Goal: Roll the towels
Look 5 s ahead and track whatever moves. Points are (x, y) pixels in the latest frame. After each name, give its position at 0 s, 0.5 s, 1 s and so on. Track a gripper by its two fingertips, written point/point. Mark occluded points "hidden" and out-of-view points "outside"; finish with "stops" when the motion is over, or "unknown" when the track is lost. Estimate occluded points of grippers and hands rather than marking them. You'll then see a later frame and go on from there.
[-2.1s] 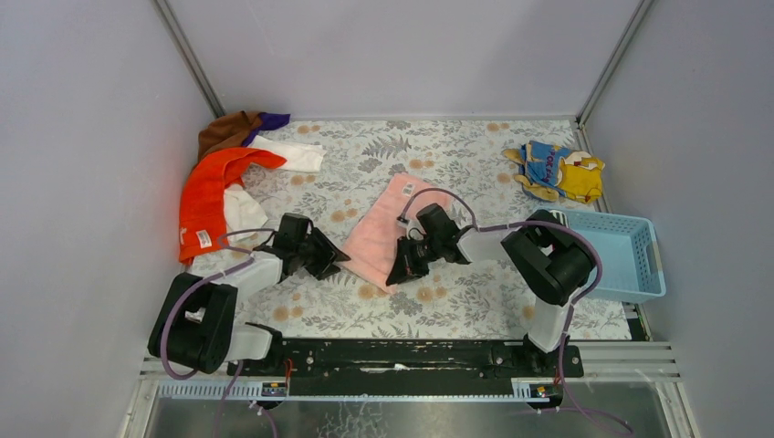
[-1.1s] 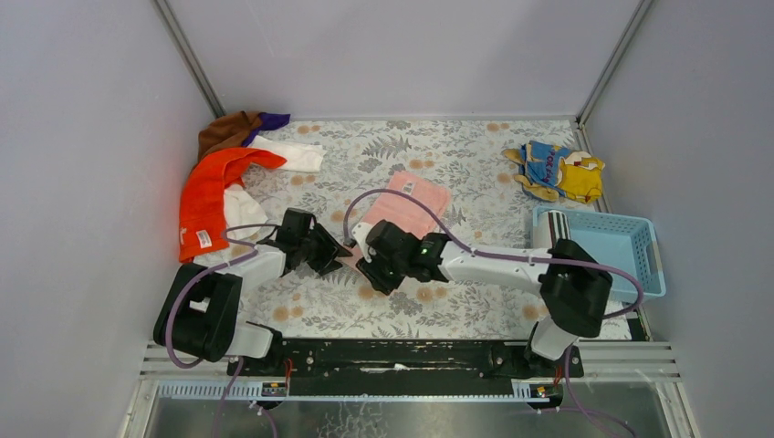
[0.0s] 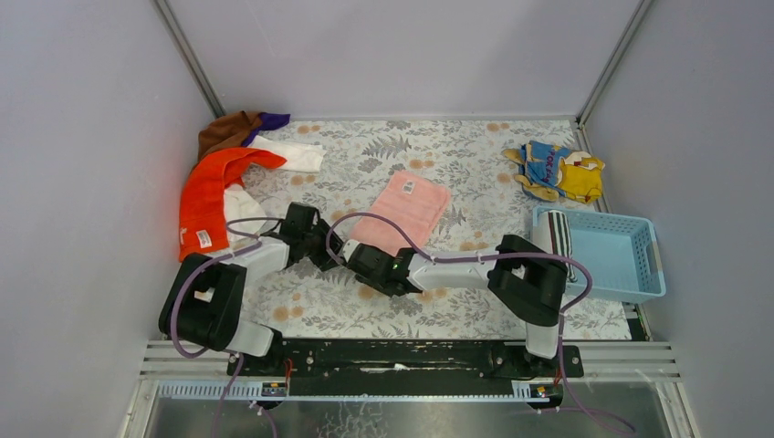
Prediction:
pink towel: (395, 225) (390, 236) (385, 249) (387, 251) (389, 249) (394, 245) (396, 244) (395, 244) (390, 250) stops
robot's left gripper: (342, 261)/(351, 250) (326, 271)/(339, 259) (314, 271)/(333, 255) (326, 278)/(345, 264) (337, 274)/(355, 262) (341, 269)/(358, 257) (342, 268)/(360, 256) (342, 267)/(360, 254) (322, 270)/(346, 252) (331, 276)/(355, 257) (344, 269)/(363, 254)
robot's right gripper: (388, 281)/(394, 270) (376, 292)/(379, 288) (373, 299)/(376, 297) (379, 294)/(381, 296) (380, 289)/(384, 290) (376, 290)/(390, 276) (375, 296)/(386, 277) (383, 290)/(388, 279) (375, 293)/(380, 287) (379, 291)/(382, 291) (381, 287)/(387, 288)

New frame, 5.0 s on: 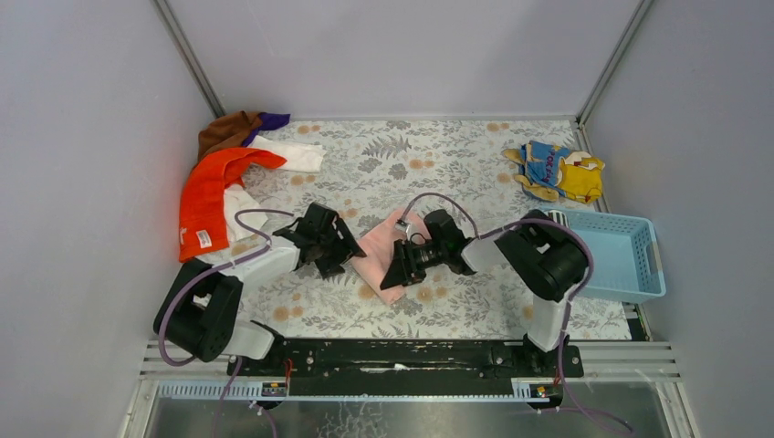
pink towel: (392, 253) (393, 252) (394, 250) (393, 251) (379, 259) (369, 265) stops
robot's left gripper: (344, 269)/(363, 254) (347, 266)/(366, 252) (347, 266)/(366, 252) (347, 266)/(366, 251) (326, 271)/(350, 251) (321, 276)/(346, 257) (329, 276)/(349, 261) (334, 272)/(353, 258) (335, 271)/(353, 257) (335, 271)/(355, 256) (320, 261)/(345, 241)
robot's right gripper: (381, 286)/(388, 287) (382, 283)/(401, 268) (380, 299)/(395, 276) (392, 288)/(399, 275) (378, 287)/(383, 280) (371, 292)/(374, 290) (372, 290)/(376, 289) (376, 293)/(393, 274) (368, 301)/(381, 274) (376, 293)/(381, 282) (371, 288)/(375, 281)

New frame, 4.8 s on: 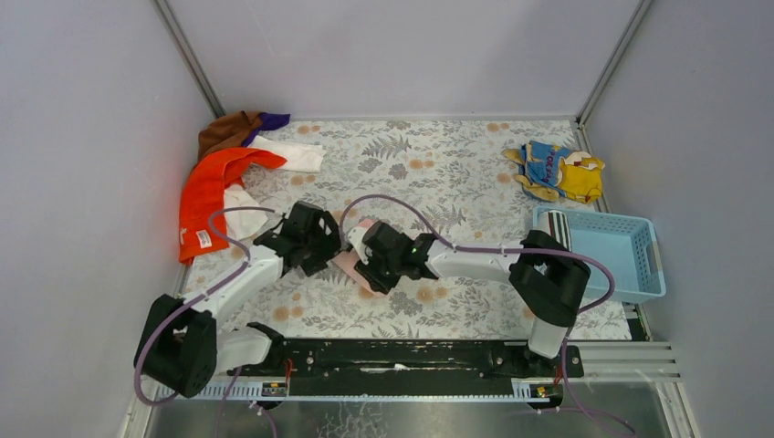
pink towel: (369, 260) (368, 265) (368, 267) (368, 266) (368, 265) (360, 267) (358, 271) (359, 273) (361, 273) stops
robot's left gripper: (326, 264)/(351, 245) (319, 269)/(344, 250) (334, 267)/(353, 252) (338, 265)/(355, 251) (338, 265)/(355, 251) (331, 266)/(352, 249) (327, 271)/(347, 253) (335, 266)/(353, 251) (340, 264)/(358, 250) (345, 260)/(361, 250) (345, 260)/(362, 250)
robot's right gripper: (374, 288)/(379, 280) (372, 292)/(375, 288) (374, 288)/(381, 283) (370, 297)/(389, 270) (374, 306)/(386, 276) (375, 298)/(381, 284) (369, 303)/(374, 293) (374, 298)/(377, 293) (379, 295)/(382, 295) (387, 286)/(408, 271) (355, 292)/(373, 260)

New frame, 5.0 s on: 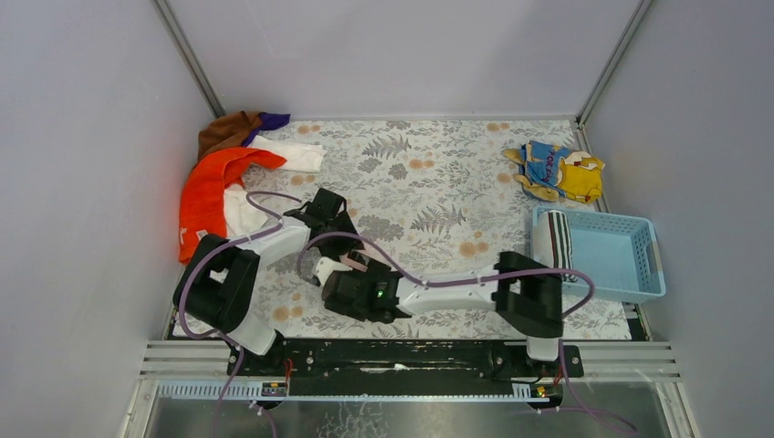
pink towel: (364, 269) (364, 269) (364, 269) (370, 268) (395, 267) (471, 224) (579, 202) (585, 233) (574, 244) (569, 242) (568, 241)
light blue plastic basket: (597, 253) (597, 253) (597, 253) (597, 253) (597, 253) (597, 253) (597, 253) (594, 252) (587, 248) (579, 243) (576, 242)
striped rolled towel: (554, 243) (554, 243) (554, 243) (554, 243) (554, 243) (554, 243) (554, 243) (551, 243) (544, 240) (536, 236) (534, 236)
robot's left gripper: (346, 260)/(363, 250) (346, 260)/(363, 250) (346, 260)/(364, 250) (346, 260)/(365, 250) (332, 237)/(358, 222) (267, 205)/(301, 187) (266, 221)/(304, 207) stops
robot's right gripper: (358, 297)/(373, 266) (363, 293)/(376, 262) (366, 289)/(379, 258) (368, 283)/(377, 265) (387, 287)/(395, 274) (461, 246)/(474, 235) (571, 231)/(589, 225) (585, 260)/(602, 255) (564, 259)/(579, 254) (558, 257)/(573, 253) (555, 257)/(574, 252)

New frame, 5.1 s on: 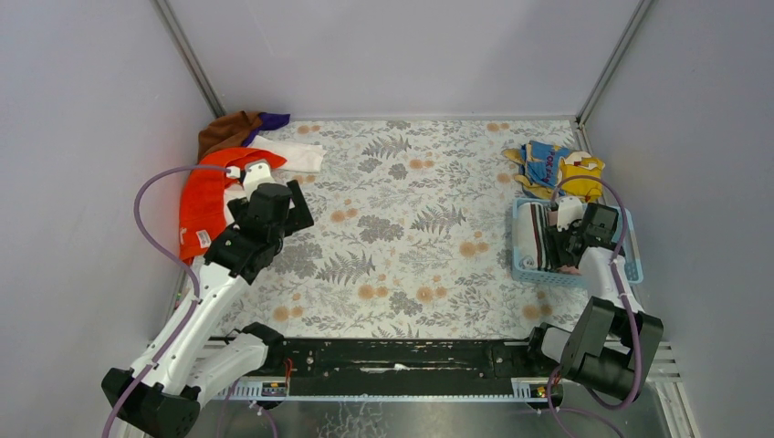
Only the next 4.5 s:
robot's left gripper: (262, 222)/(301, 209) (262, 222)/(301, 209) (261, 222)/(300, 209) (261, 223)/(300, 209) (262, 223)/(301, 209) (262, 223)/(301, 210) (256, 225)/(293, 209) (247, 224)/(282, 203) (243, 236)/(277, 217) (245, 240)/(279, 223)
robot's right gripper: (553, 257)/(574, 252) (553, 253)/(579, 245) (551, 254)/(566, 249) (546, 249)/(565, 244) (542, 251)/(574, 242) (556, 221)/(593, 212) (540, 189)/(581, 185) (536, 202)/(578, 205) (536, 219)/(577, 221) (533, 220)/(575, 222)

